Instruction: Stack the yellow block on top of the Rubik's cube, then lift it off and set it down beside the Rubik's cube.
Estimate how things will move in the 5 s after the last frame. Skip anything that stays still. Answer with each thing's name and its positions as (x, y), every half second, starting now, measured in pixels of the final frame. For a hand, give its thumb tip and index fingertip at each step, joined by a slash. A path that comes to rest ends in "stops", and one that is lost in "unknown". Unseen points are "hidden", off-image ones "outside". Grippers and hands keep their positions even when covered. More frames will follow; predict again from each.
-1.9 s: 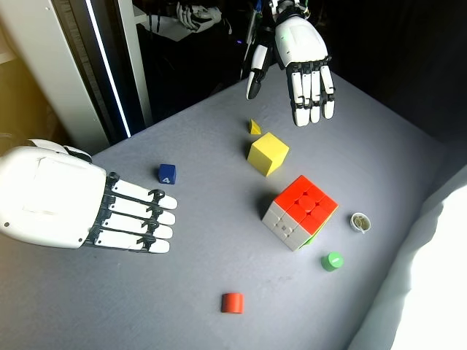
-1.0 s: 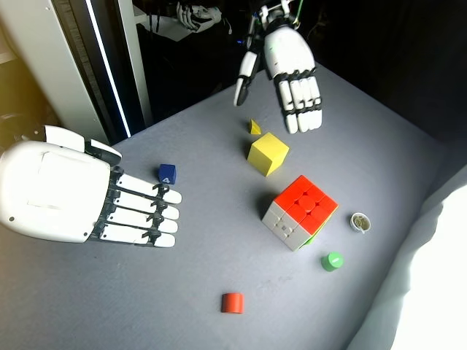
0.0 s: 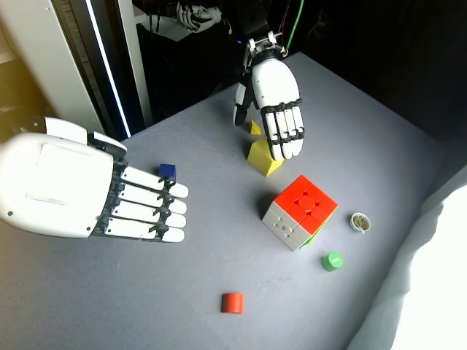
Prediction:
yellow block: (268, 154) (268, 154) (268, 154) (267, 153) (266, 152) (268, 148) (286, 144) (302, 146) (311, 155) (313, 166) (305, 180)
left robot hand: (125, 152)/(187, 192) (127, 150)/(189, 190) (128, 148)/(191, 188) (128, 147)/(190, 188) (128, 146)/(189, 187) (128, 144)/(190, 185) stops
right robot hand: (237, 124)/(277, 159) (240, 130)/(278, 165) (243, 135)/(279, 172) (249, 141)/(279, 175) (252, 143)/(276, 174) (254, 140)/(275, 171) (272, 137)/(296, 168) (287, 140)/(316, 171) (295, 148)/(327, 183) (295, 158)/(328, 195) (288, 170)/(318, 210)

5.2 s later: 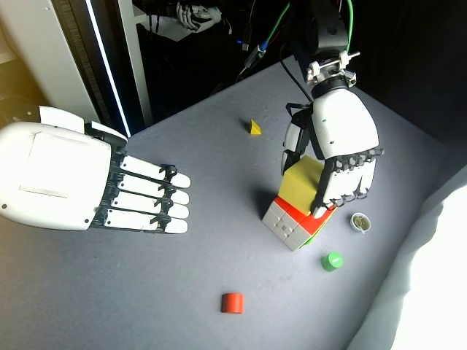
yellow block: (304, 185) (307, 191) (308, 192) (308, 196) (309, 199) (309, 201) (309, 201) hidden hidden (309, 201) (309, 201)
left robot hand: (127, 142)/(189, 182) (127, 141)/(189, 180) (127, 141)/(189, 180) (126, 142)/(188, 181) (126, 143)/(188, 183) (126, 142)/(188, 182) (145, 135)/(212, 177) (196, 141)/(265, 175) (262, 159)/(326, 179) (297, 169)/(355, 172) (318, 169)/(372, 163)
right robot hand: (286, 175)/(317, 217) (290, 182)/(320, 224) (291, 183)/(320, 225) (284, 187)/(333, 233) (276, 190)/(346, 240) (278, 183)/(365, 234) (287, 159)/(367, 202) (284, 142)/(356, 180) (279, 132)/(345, 166) (287, 129)/(356, 155) (294, 126)/(365, 148)

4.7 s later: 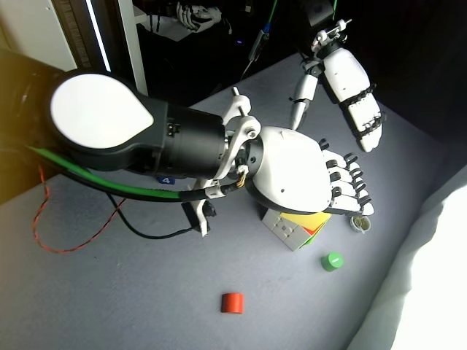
yellow block: (309, 201) (309, 201) (309, 201) (309, 201) (305, 200) (308, 188) (281, 179) (234, 181) (218, 187) (222, 189) (223, 192)
left robot hand: (303, 171)/(358, 167) (328, 168)/(381, 160) (306, 175)/(359, 176) (298, 179)/(358, 180) (293, 182)/(333, 192) (296, 170)/(338, 181) (269, 160)/(309, 171) (223, 163)/(259, 175) (207, 170)/(240, 181) (211, 172)/(243, 184) (212, 175)/(244, 186)
right robot hand: (294, 130)/(366, 151) (293, 124)/(363, 146) (309, 122)/(372, 127) (314, 122)/(373, 122) (307, 122)/(366, 124) (311, 120)/(368, 120) (312, 119)/(369, 117) (314, 119)/(369, 116) (315, 118)/(370, 115) (317, 117)/(371, 115) (319, 116)/(371, 114)

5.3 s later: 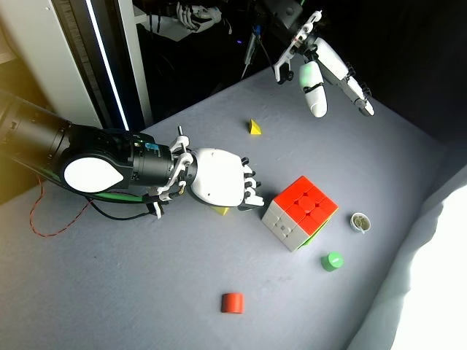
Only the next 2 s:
Rubik's cube: (300, 213) (300, 213) (302, 215) (307, 219) (312, 222)
left robot hand: (210, 177)/(242, 187) (202, 166)/(265, 176) (213, 140)/(276, 178) (221, 124)/(295, 175) (228, 110)/(315, 171)

